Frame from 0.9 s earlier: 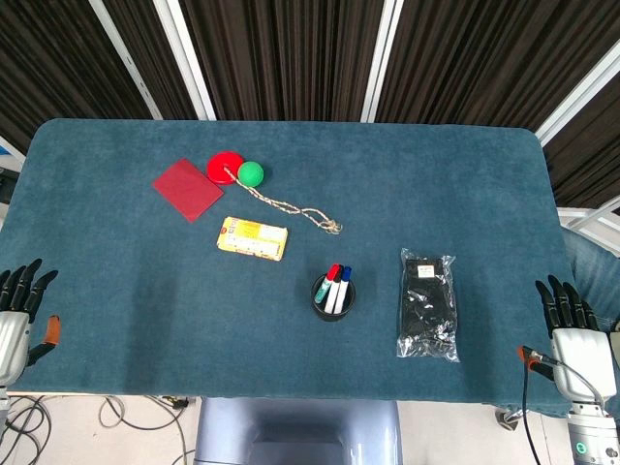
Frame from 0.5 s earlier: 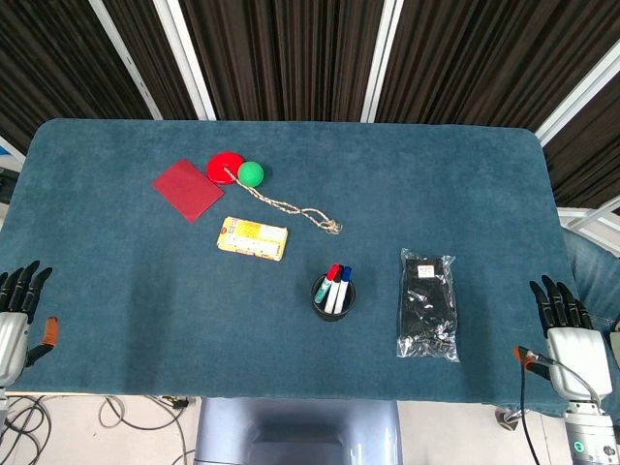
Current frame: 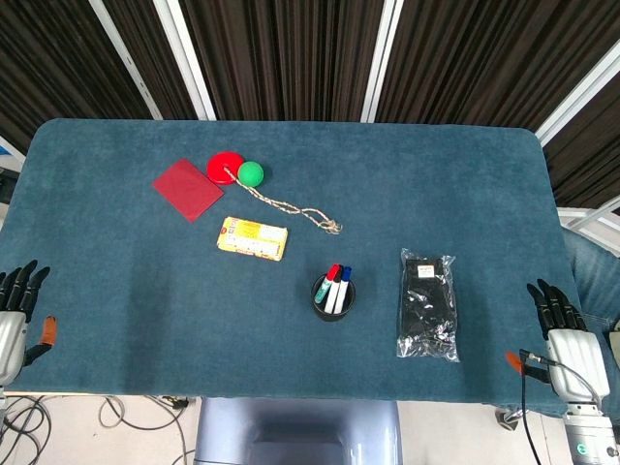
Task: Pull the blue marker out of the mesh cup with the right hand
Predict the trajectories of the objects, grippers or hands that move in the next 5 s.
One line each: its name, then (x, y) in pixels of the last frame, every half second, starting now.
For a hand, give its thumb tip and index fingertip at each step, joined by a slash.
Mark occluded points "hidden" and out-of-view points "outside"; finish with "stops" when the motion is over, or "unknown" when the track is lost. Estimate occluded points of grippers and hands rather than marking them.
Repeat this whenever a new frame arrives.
blue-capped white marker: (342, 290) (342, 290) (342, 290) (342, 290) (342, 290) (342, 290) (342, 290) (342, 290) (343, 290) (343, 290) (351, 276)
right robot hand: (507, 353)/(528, 285) (475, 340)/(500, 295) (419, 293)/(418, 255) (385, 280)/(385, 264) (365, 281)/(365, 267) (352, 281)/(351, 269) (348, 282)/(349, 269) (344, 281)/(346, 268) (343, 281)/(345, 267) (344, 281)/(346, 268) (354, 265)/(356, 253)

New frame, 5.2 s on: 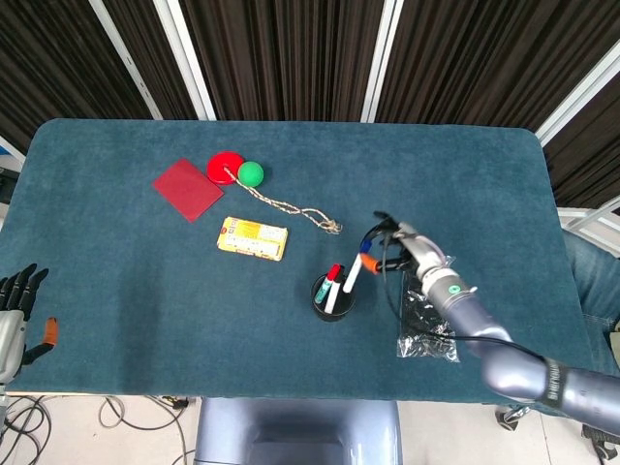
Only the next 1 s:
blue-capped white marker: (356, 266) (388, 265) (386, 294)
right robot hand: (360, 254)/(362, 242) (394, 252)/(394, 241) (392, 291)/(390, 268)

